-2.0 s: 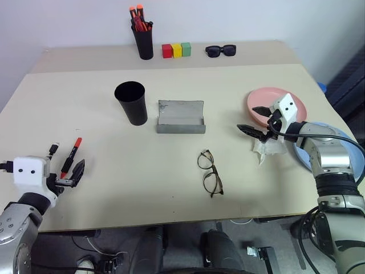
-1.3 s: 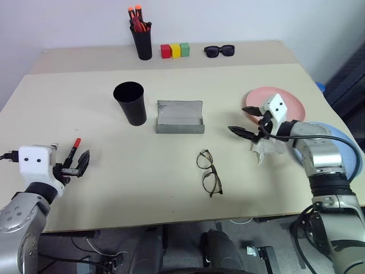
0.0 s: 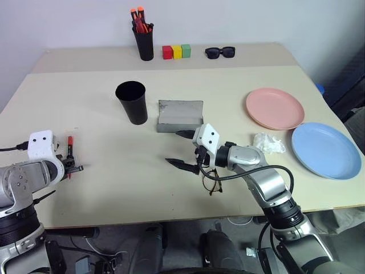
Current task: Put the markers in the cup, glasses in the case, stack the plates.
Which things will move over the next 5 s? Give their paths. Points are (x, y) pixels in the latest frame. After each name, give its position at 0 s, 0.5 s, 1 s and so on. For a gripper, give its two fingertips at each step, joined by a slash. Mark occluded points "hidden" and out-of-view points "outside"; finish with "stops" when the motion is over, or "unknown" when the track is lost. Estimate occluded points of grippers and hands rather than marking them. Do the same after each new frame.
red and black marker: (70, 158) (48, 52) (117, 42) (131, 58) (133, 81) (136, 104) stops
white marker with black cap: hidden hidden (46, 159) (46, 159) (46, 159) (46, 159) hidden (46, 159) (43, 161) (46, 86) (124, 49)
left gripper: (67, 159)/(72, 160) (49, 56)/(54, 55) (116, 47)/(121, 46) (123, 54)/(133, 54) (117, 65)/(134, 65) (111, 75)/(136, 75) (2, 108)/(36, 98) (30, 155)/(52, 150) (41, 155)/(47, 156) (41, 80)/(46, 79) (121, 45)/(126, 44)
right gripper: (165, 159)/(175, 133) (158, 156)/(168, 130) (165, 110)/(184, 92) (165, 102)/(187, 84) (164, 103)/(185, 85) (163, 104)/(184, 86) (161, 105)/(182, 87) (159, 108)/(179, 90) (161, 131)/(175, 107) (158, 139)/(171, 114) (169, 96)/(191, 79)

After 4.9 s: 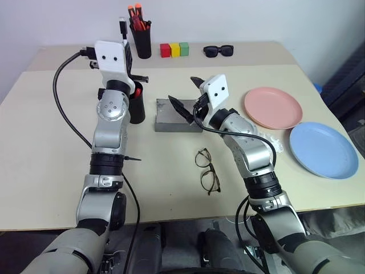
white marker with black cap: (125, 46) (119, 62) hidden hidden hidden hidden hidden hidden hidden hidden hidden
gray glasses case: (180, 116) (180, 116) (180, 116) (180, 116) (180, 116) (181, 119) (183, 123) (170, 139) (165, 146) (164, 147) (157, 150)
left gripper: (122, 42)/(127, 41) (115, 56)/(120, 56) (110, 63)/(126, 64) (123, 75)/(143, 79) (157, 96)/(177, 110) (169, 114)/(182, 125) (175, 131)/(180, 137) (163, 153)/(166, 157) (159, 146)/(163, 161) (151, 157)/(157, 175) (145, 166)/(153, 183)
right gripper: (168, 95)/(190, 78) (172, 99)/(193, 83) (169, 98)/(191, 82) (175, 108)/(194, 90) (191, 132)/(204, 109) (202, 140)/(215, 117) (213, 144)/(226, 121) (216, 156)/(228, 134) (213, 169)/(223, 152) (207, 171)/(218, 160) (208, 168)/(214, 163)

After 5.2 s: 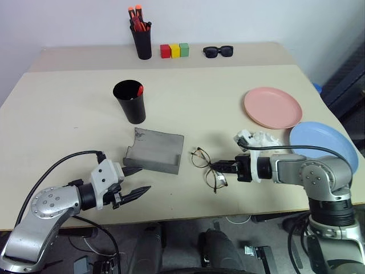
red and black marker: (136, 104) (133, 104) (130, 104) (128, 104) (130, 103) (132, 103) (133, 103) (133, 103) (133, 103) (134, 103) (137, 103)
gray glasses case: (154, 151) (152, 152) (150, 153) (148, 154) (150, 154) (151, 155) (150, 161) (149, 166) stops
tortoiseshell eyeglasses: (209, 169) (189, 163) (162, 160) (145, 160) (146, 159) (147, 159) (148, 159) hidden hidden hidden hidden
pink plate: (275, 108) (272, 107) (268, 105) (266, 103) (267, 104) (269, 105) (269, 105) (269, 105) (271, 100) (287, 95) (339, 111)
crumpled white tissue: (269, 144) (266, 143) (263, 141) (261, 139) hidden hidden hidden (264, 142) stops
left gripper: (143, 168)/(152, 186) (126, 168)/(137, 184) (108, 169)/(121, 183) (102, 165)/(116, 177) (125, 149)/(134, 157) (148, 133)/(152, 137) (152, 142)/(154, 144) (158, 153)/(160, 155) (177, 153)/(179, 155) (195, 156)/(197, 158) (206, 148)/(208, 151)
right gripper: (209, 166)/(212, 164) (192, 163)/(194, 160) (168, 162)/(170, 159) (154, 166)/(160, 144) (166, 160)/(173, 136) (178, 155)/(187, 129) (186, 146)/(196, 120) (217, 127)/(225, 110) (247, 114)/(251, 106) (261, 113)/(264, 107) (311, 128)/(314, 122)

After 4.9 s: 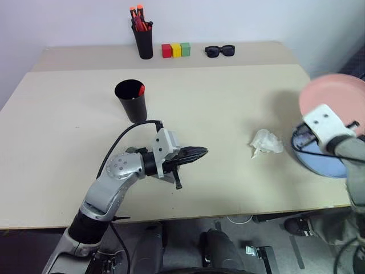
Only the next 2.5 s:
pink plate: (339, 104) (339, 138) (325, 148) stops
crumpled white tissue: (266, 142) (266, 142) (266, 142) (267, 143) (313, 132) (316, 140)
left gripper: (206, 148)/(208, 151) (205, 148)/(207, 151) (204, 150)/(205, 152) (199, 149)/(201, 151) (202, 148)/(204, 150) (193, 144)/(195, 146)
right gripper: (310, 122)/(313, 116) (313, 152)/(317, 146) (273, 146)/(296, 131) (255, 147)/(271, 138) (305, 133)/(312, 129) (293, 135)/(315, 124)

